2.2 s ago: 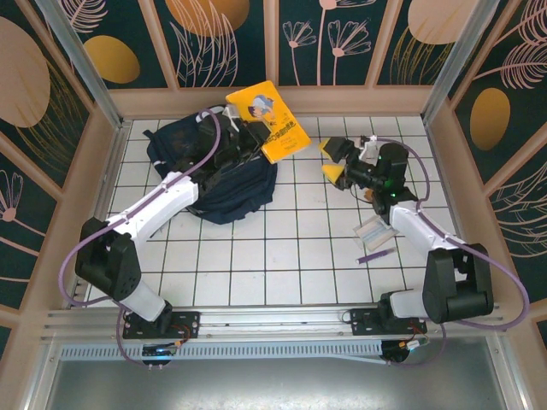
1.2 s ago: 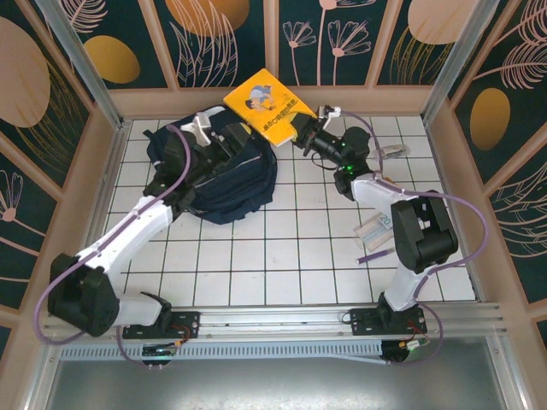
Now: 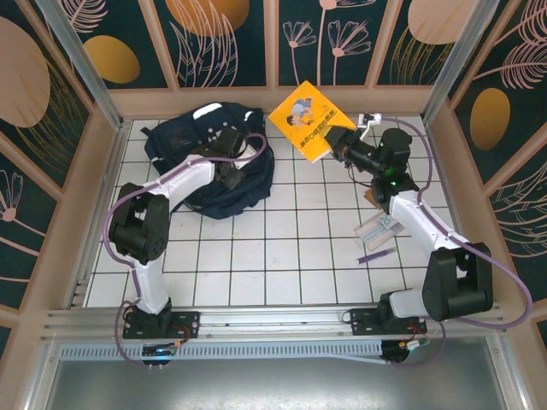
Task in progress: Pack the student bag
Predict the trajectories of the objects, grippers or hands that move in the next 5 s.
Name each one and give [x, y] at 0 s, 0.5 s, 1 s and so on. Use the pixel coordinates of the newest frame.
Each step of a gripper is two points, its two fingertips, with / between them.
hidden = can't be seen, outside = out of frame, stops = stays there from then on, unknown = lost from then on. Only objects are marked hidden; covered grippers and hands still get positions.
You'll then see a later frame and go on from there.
yellow picture book: [312, 121] [311, 141] [296, 156] [289, 164] [326, 149] [326, 150] [293, 154] [256, 154] [244, 152] [240, 152] [238, 153]
navy blue backpack: [213, 160] [217, 159] [215, 158] [212, 158] [214, 157] [214, 157] [222, 159] [235, 161] [237, 161] stops
left gripper: [240, 182]/[236, 186] [244, 151]/[240, 156] [254, 147]/[247, 153] [263, 154]/[252, 163] [261, 183]/[250, 195] [253, 177]/[248, 183] [253, 148]/[249, 152] [271, 120]/[268, 123] stops
right gripper: [327, 134]/[327, 142] [324, 148]/[324, 155] [311, 157]/[311, 164] [305, 162]/[305, 168] [336, 154]/[336, 160] [335, 155]/[335, 161] [305, 156]/[305, 162] [268, 155]/[268, 161] [256, 151]/[256, 157] [253, 154]/[253, 160] [251, 156]/[251, 162]

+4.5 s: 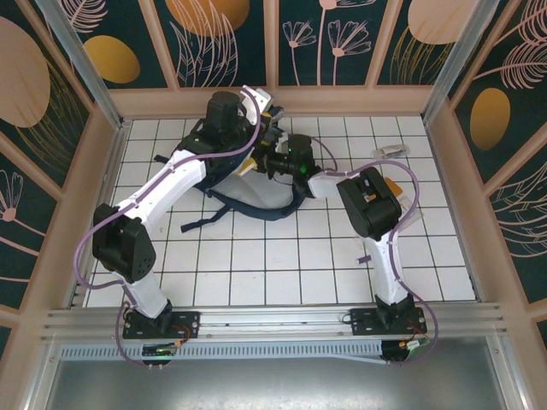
navy blue backpack: [239, 162] [240, 164] [240, 165] [240, 167] [241, 167] [243, 168] [246, 170] [248, 171] [249, 171] [251, 173] [252, 179]
left gripper: [273, 117]/[270, 120] [272, 120]/[270, 123] [272, 122]/[269, 126] [268, 119]/[265, 123] [268, 119]/[265, 122] [269, 121]/[266, 125] [276, 129]/[278, 140] [269, 134]/[270, 146] [256, 159]/[253, 167] [251, 194]/[246, 202] [257, 211]/[249, 221]
right gripper: [253, 154]/[253, 160] [251, 156]/[251, 162] [250, 158]/[250, 164] [256, 156]/[256, 162] [256, 152]/[256, 158] [263, 151]/[266, 171] [283, 154]/[288, 179] [301, 160]/[303, 175] [306, 164]/[306, 171] [303, 161]/[303, 166] [295, 140]/[295, 146]

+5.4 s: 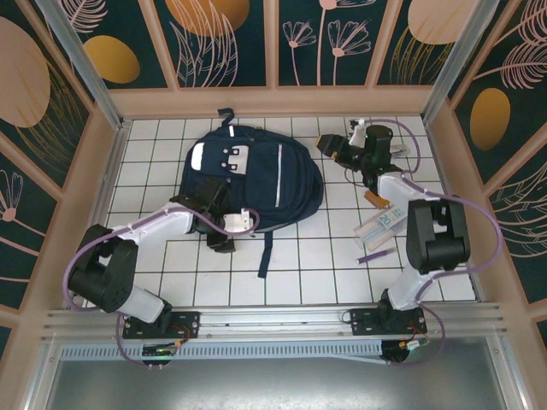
navy blue backpack: [250, 179] [253, 177] [258, 173] [259, 169] [258, 168] [256, 166] [253, 164] [242, 160] [237, 158] stops
left gripper: [232, 247]/[219, 248] [234, 225]/[223, 227] [247, 206]/[241, 209] [255, 197]/[250, 200] [256, 196]/[251, 200] [244, 199]/[238, 202] [232, 201]/[226, 204] [221, 179]/[217, 183] [245, 192]/[236, 198] [261, 204]/[251, 211] [252, 208]/[246, 212]
right gripper: [319, 139]/[318, 147] [291, 180]/[289, 192] [269, 209]/[268, 224] [270, 205]/[271, 209] [273, 196]/[274, 200] [291, 196]/[293, 199] [309, 195]/[312, 198] [308, 196]/[303, 203] [311, 162]/[306, 171] [298, 159]/[297, 168] [279, 174]/[279, 183]

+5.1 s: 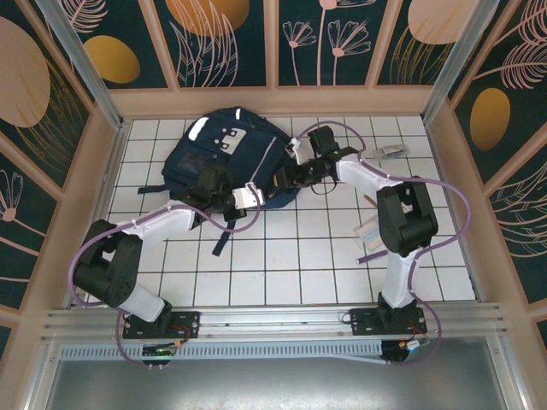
navy blue backpack: [232, 160] [232, 160] [232, 161] [232, 161] [232, 162] [231, 162] [231, 162] [232, 162] [232, 163] [228, 167] [223, 170]
left gripper: [250, 209]/[244, 213] [249, 210]/[244, 214] [249, 210]/[244, 214] [251, 212]/[246, 215] [257, 214]/[253, 218] [259, 214]/[254, 218] [258, 213]/[254, 217] [257, 213]/[252, 217] [250, 216]/[246, 220] [244, 218]/[240, 225] [258, 208]/[253, 213]
right gripper: [275, 176]/[276, 184] [272, 182]/[274, 191] [270, 189]/[273, 197] [270, 195]/[274, 202] [271, 202]/[274, 208] [267, 202]/[271, 210] [268, 200]/[270, 208] [278, 194]/[278, 201] [289, 187]/[290, 194] [282, 187]/[283, 193] [270, 190]/[272, 196]

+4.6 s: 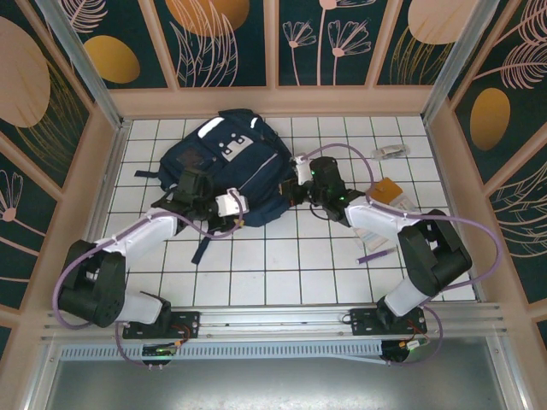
navy blue backpack: [227, 168] [222, 171] [224, 172] [227, 175] [228, 173] [226, 174] [225, 175] [225, 178] stops
left gripper: [243, 218]/[238, 226] [262, 206]/[257, 210] [255, 210]/[251, 215] [230, 213]/[226, 217] [234, 207]/[230, 212] [244, 205]/[239, 209] [239, 213]/[235, 217] [243, 212]/[237, 220] [248, 208]/[240, 221] [256, 183]/[251, 201] [256, 188]/[253, 203]
right gripper: [280, 187]/[281, 193] [268, 190]/[269, 196] [288, 179]/[289, 185] [290, 177]/[291, 184] [267, 189]/[269, 196] [264, 188]/[266, 195] [277, 181]/[278, 188] [289, 173]/[290, 180] [301, 166]/[301, 173] [321, 136]/[317, 145] [301, 144]/[298, 156]

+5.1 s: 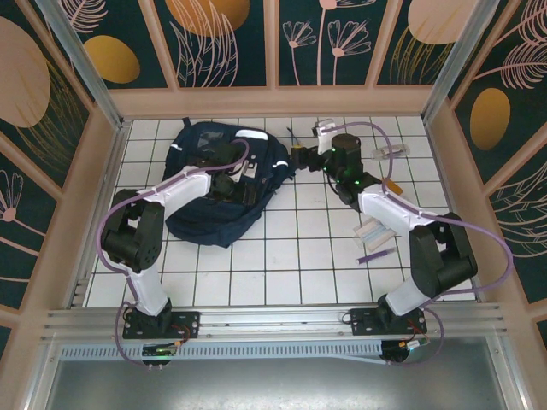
left gripper: [256, 190]/[253, 204] [250, 184]/[248, 194] [248, 180]/[246, 187] [248, 178]/[247, 186] [249, 178]/[247, 186] [250, 179]/[248, 186] [250, 179]/[248, 186] [250, 179]/[249, 187] [250, 179]/[249, 187] [251, 179]/[249, 186] [256, 172]/[254, 180]
right gripper: [296, 146]/[293, 160] [275, 144]/[276, 155] [261, 150]/[263, 160] [259, 165]/[263, 173] [262, 178]/[267, 185] [269, 186]/[275, 193] [267, 185]/[273, 193] [260, 185]/[265, 192] [262, 186]/[267, 191] [264, 186]/[268, 191] [266, 193]/[270, 200]

